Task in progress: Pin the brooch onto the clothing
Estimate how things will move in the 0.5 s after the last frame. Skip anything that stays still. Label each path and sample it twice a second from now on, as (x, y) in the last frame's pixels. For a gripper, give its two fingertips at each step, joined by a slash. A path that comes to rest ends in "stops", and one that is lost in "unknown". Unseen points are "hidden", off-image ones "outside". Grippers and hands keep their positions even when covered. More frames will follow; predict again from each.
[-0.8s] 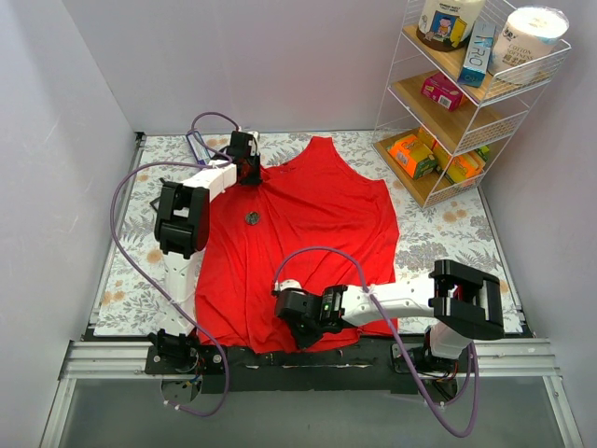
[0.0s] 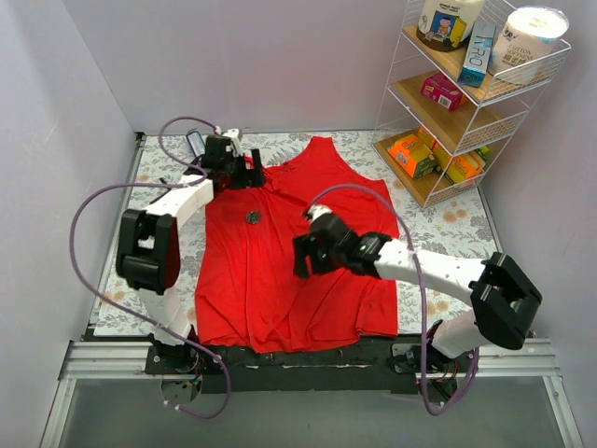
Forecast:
robot's left gripper: (236, 183)/(264, 180) (191, 188)/(220, 180)
robot's right gripper: (294, 273)/(315, 266) (367, 212)/(390, 213)

